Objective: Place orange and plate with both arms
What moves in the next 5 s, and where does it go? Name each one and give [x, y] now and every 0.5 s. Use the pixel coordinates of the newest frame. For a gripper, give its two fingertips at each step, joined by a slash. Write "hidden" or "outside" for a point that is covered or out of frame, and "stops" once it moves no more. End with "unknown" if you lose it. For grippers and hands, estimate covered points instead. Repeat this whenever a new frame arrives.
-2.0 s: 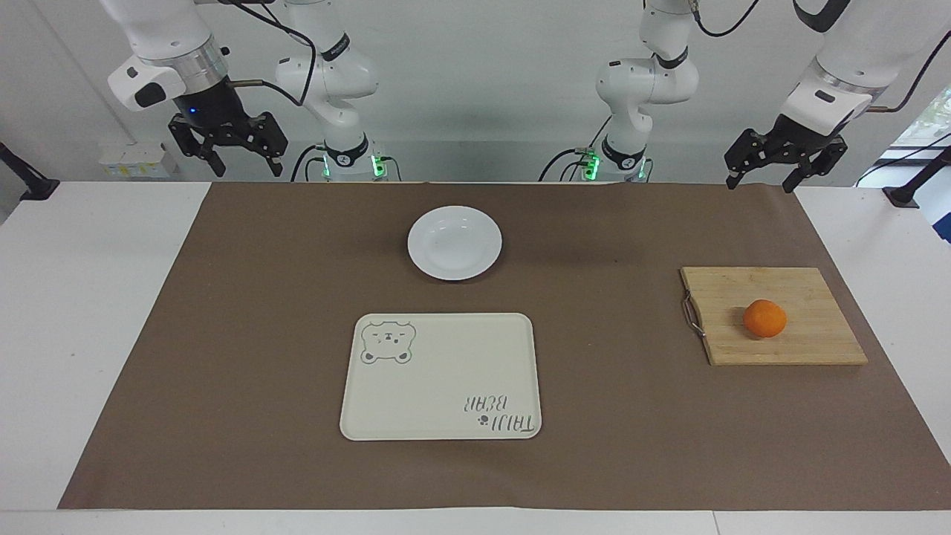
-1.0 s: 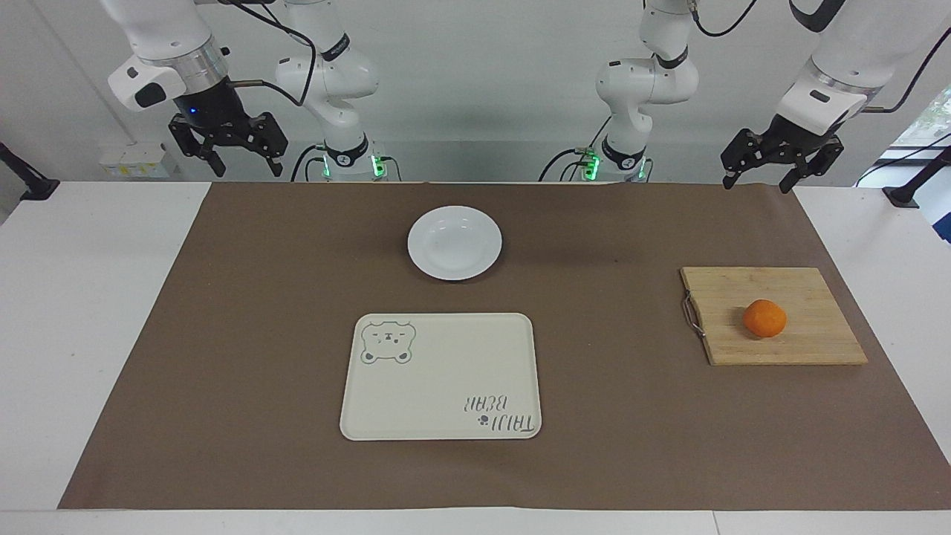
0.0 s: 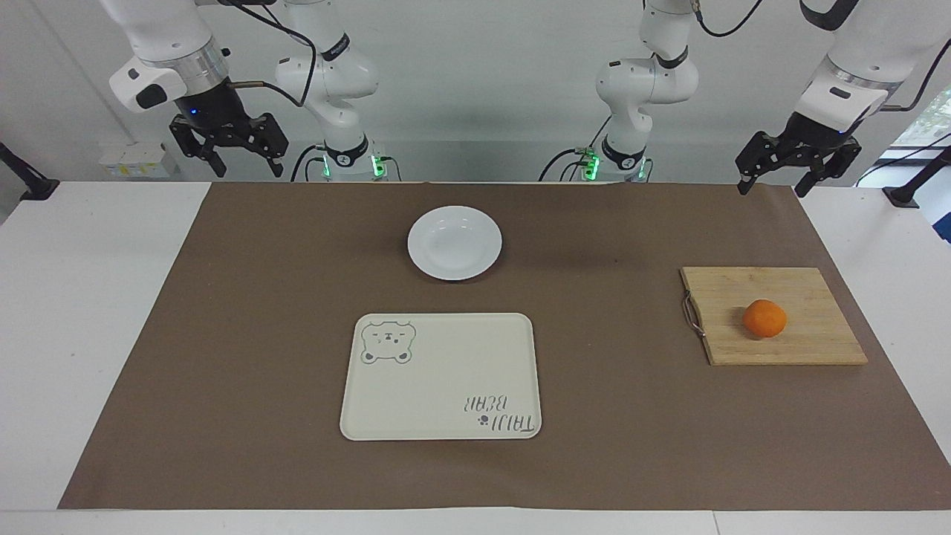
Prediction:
orange: [764, 318] [764, 318] [764, 318] [764, 318] [764, 318] [764, 318] [763, 318] [761, 318] [708, 325] [582, 298] [489, 260]
robot's left gripper: [747, 190]/[800, 192] [768, 202]/[822, 205] [771, 226]/[823, 228] [759, 238]/[810, 240] [759, 246]/[809, 248] [769, 290]/[814, 290] [752, 320]/[793, 320] [743, 322]/[778, 321] [697, 328]/[737, 333] [554, 304]/[592, 311] [461, 253]/[494, 265]

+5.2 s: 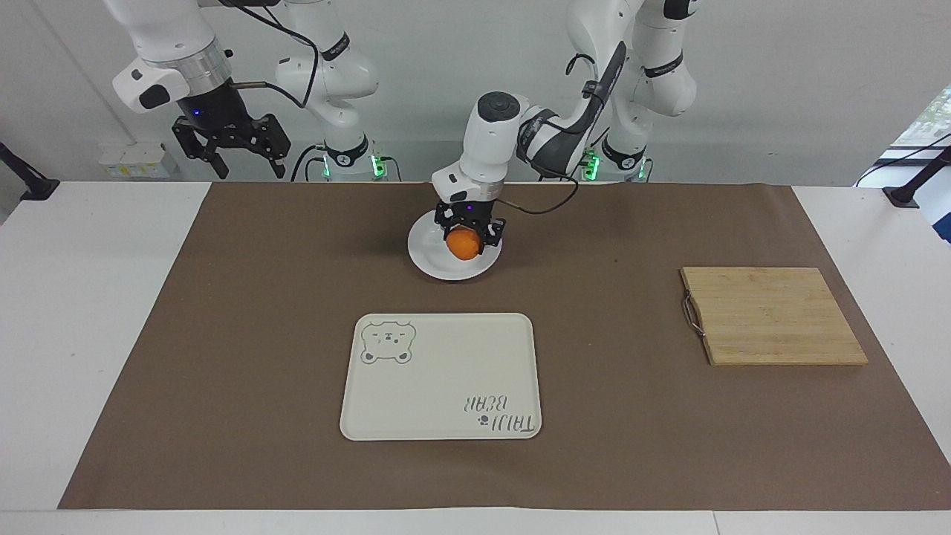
robot's left gripper: [446, 240]/[477, 252] [445, 236]/[475, 248] [439, 231]/[473, 245] [458, 246]/[496, 259] [556, 267]/[601, 277] [663, 219]/[715, 229] [704, 186]/[759, 194] [734, 178]/[789, 184] stops
robot's right gripper: [227, 174]/[279, 174] [227, 174]/[279, 174] [227, 174]/[279, 174] [227, 174]/[279, 174] [227, 174]/[279, 174] [227, 174]/[279, 174] [227, 174]/[279, 174] [224, 174]/[277, 174] [218, 174]/[270, 175] [273, 217]/[317, 214] [345, 236]/[380, 228]

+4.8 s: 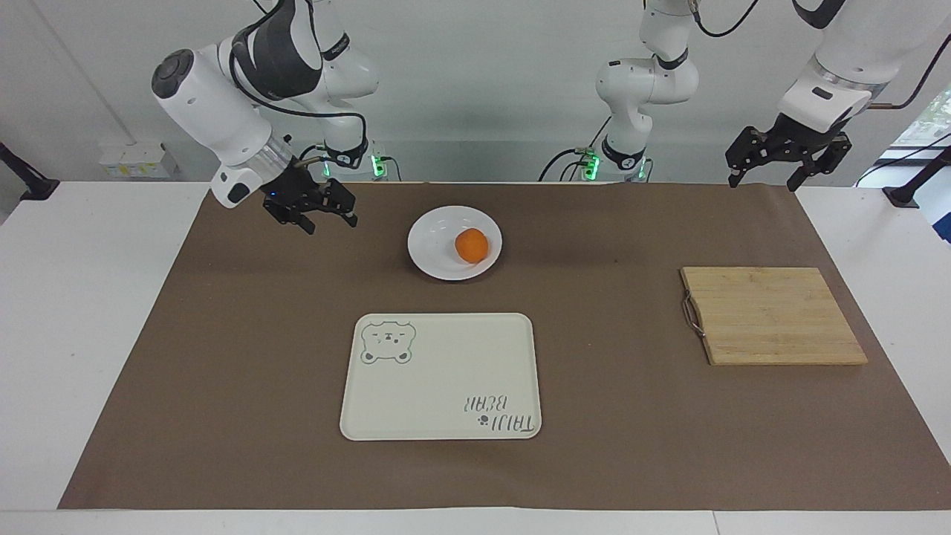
orange: [473, 245] [473, 245] [473, 245] [473, 245] [473, 245] [473, 245] [476, 245] [485, 247] [480, 258] [492, 255] [473, 275]
white plate: [455, 242] [455, 242] [455, 242] [455, 242] [455, 242] [456, 242] [460, 241] [465, 240] [468, 245] [470, 249] [450, 268]
robot's right gripper: [315, 230]/[354, 223] [373, 243]/[404, 234] [397, 249]/[425, 238] [400, 256]/[425, 244] [409, 261]/[431, 249] [422, 256]/[443, 244] [426, 255]/[442, 247] [435, 252]/[437, 252] [438, 259]/[439, 258] [438, 264]/[440, 263] [416, 285]/[418, 284]

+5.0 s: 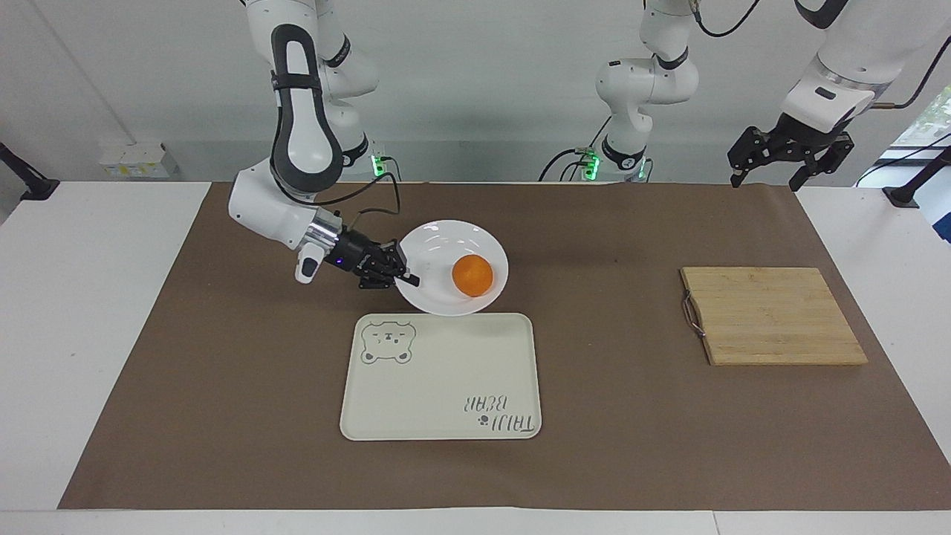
orange: [473, 275] [464, 322] [475, 359] [485, 371] [482, 373] stops
white plate: [450, 267] [437, 314] [448, 353] [459, 363] stops
robot's right gripper: [416, 285]/[418, 283] [400, 332]/[401, 330] [412, 368]/[413, 367] [424, 379]/[426, 378] [421, 381]/[423, 380] [393, 390]/[415, 377] [334, 385]/[373, 370] [275, 335]/[325, 331] [239, 249]/[289, 249] [231, 188]/[280, 188] [229, 195]/[280, 194]

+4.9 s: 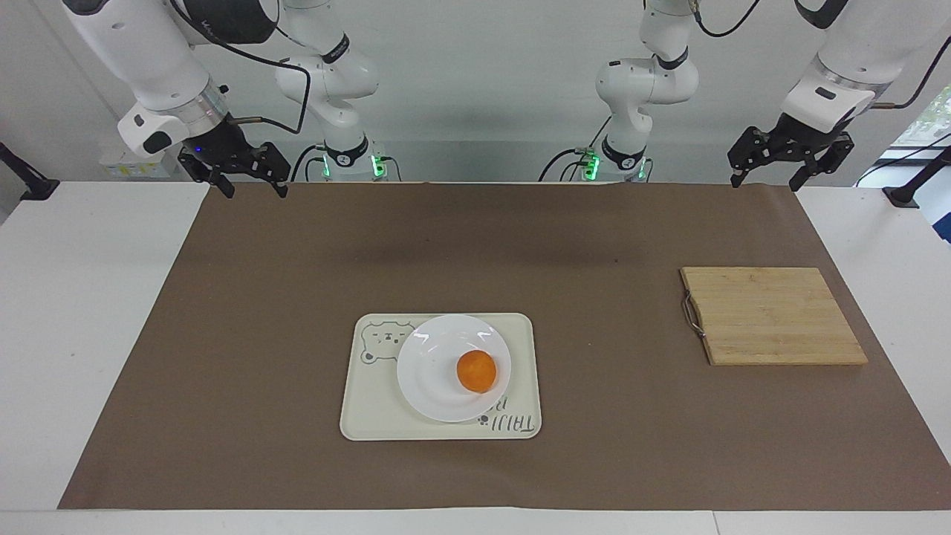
robot's left gripper: [739, 183]/[793, 186] [739, 183]/[793, 186] [739, 183]/[793, 186] [739, 183]/[793, 186] [739, 183]/[793, 186] [739, 183]/[793, 186] [739, 183]/[793, 186] [738, 183]/[793, 186] [701, 190]/[757, 194] [668, 188]/[725, 194] [734, 180]/[791, 183]
robot's right gripper: [232, 193]/[282, 193] [218, 177]/[273, 176] stops

